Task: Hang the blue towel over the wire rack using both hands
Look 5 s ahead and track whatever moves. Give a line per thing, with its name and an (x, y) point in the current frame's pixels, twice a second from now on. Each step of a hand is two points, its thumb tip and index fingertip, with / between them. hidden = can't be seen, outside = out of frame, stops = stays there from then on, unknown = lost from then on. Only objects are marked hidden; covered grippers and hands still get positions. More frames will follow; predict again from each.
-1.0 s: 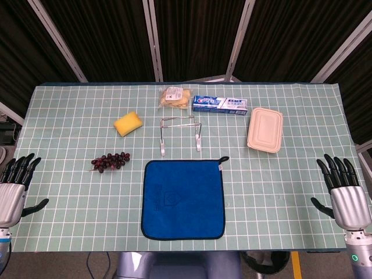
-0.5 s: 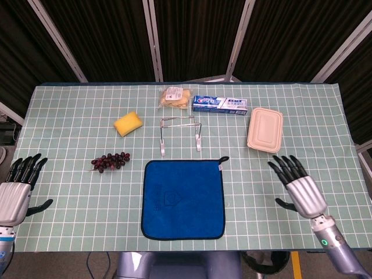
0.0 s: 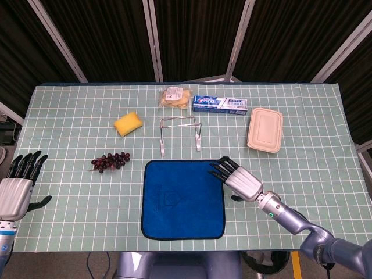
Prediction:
left robot hand: (51, 197)/(47, 156) (48, 196)/(44, 155) (49, 196)/(45, 155) (50, 196)/(46, 155) (51, 196)/(49, 156) (80, 199)/(88, 166) (115, 203)/(131, 181) (132, 202)/(148, 185) (143, 199)/(158, 186) (150, 197)/(164, 188) (152, 196)/(164, 189)
right robot hand: (232, 197)/(209, 171) (223, 198)/(201, 181) (220, 196)/(199, 180) (212, 194)/(199, 183) (210, 193)/(201, 185) (207, 192)/(201, 185) stops

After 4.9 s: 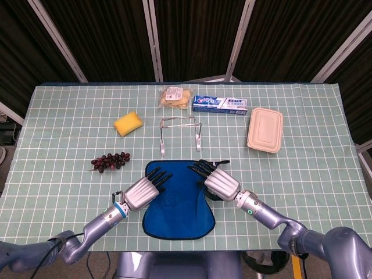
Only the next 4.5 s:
blue towel: (179, 200) (178, 199) (175, 187) (171, 157) (174, 139) (175, 126) (177, 131) (178, 135) stops
left robot hand: (152, 196)/(164, 189) (152, 196)/(162, 189) (144, 178)/(152, 169) (139, 145)/(145, 134) (142, 127)/(146, 117) (140, 115)/(144, 105) (142, 122)/(146, 112) (145, 127)/(148, 117) (145, 129)/(149, 119) (141, 133)/(148, 95)
right robot hand: (205, 190)/(198, 184) (205, 190)/(199, 185) (206, 177)/(200, 171) (200, 147)/(194, 139) (199, 122)/(193, 112) (201, 106)/(196, 96) (206, 114)/(202, 104) (208, 120)/(204, 110) (207, 121)/(203, 112) (209, 130)/(200, 103)

